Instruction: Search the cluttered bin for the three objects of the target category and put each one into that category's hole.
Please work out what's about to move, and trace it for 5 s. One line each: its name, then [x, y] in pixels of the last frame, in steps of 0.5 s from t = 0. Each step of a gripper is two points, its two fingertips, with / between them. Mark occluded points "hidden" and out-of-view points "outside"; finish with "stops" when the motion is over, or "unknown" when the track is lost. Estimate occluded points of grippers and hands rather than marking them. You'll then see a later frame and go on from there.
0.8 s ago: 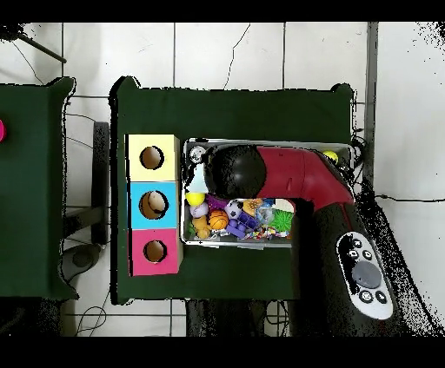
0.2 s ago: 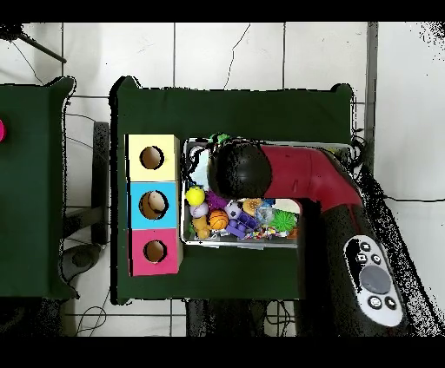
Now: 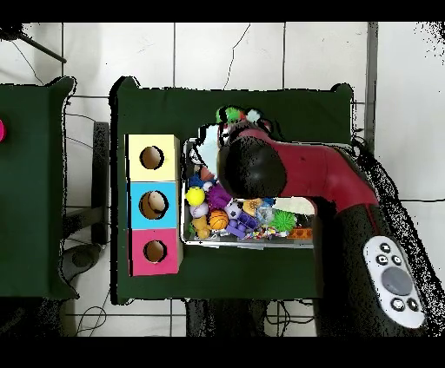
green and red spiky caterpillar toy: [231, 115] [242, 81] [243, 61] [231, 65] [218, 78] [211, 112] [220, 148] hidden hidden hidden [225, 140]
light blue cloth: [227, 142] [238, 112] [241, 93] [231, 93] [218, 104] [208, 136] [214, 170] [217, 173] [217, 171] [217, 167] [215, 161]
gripper: [241, 115]/[241, 115] [269, 64]/[269, 64] [249, 70]/[249, 70] [238, 72]/[238, 72] [224, 76]/[224, 76] [212, 120]/[212, 120] [223, 152]/[223, 152] [233, 155]/[233, 155] [230, 153]/[230, 153] [233, 148]/[233, 148] [233, 144]/[233, 144]

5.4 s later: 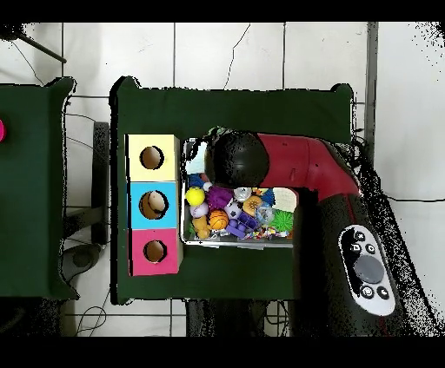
green and red spiky caterpillar toy: [220, 136] [220, 135] [220, 134] hidden hidden hidden hidden hidden [204, 179] [208, 186] [211, 194]
light blue cloth: [212, 157] [212, 156] [212, 156] [209, 151] [207, 148] [203, 154] [199, 167] [196, 178] [195, 191] [199, 202] [201, 207]
gripper: [229, 140]/[229, 140] [229, 140]/[229, 140] [228, 138]/[228, 138] [224, 127]/[224, 127] [223, 127]/[223, 127] [220, 135]/[220, 135] [215, 148]/[215, 148] [211, 161]/[211, 161] [207, 176]/[207, 176] [212, 193]/[212, 193] [213, 200]/[213, 200]

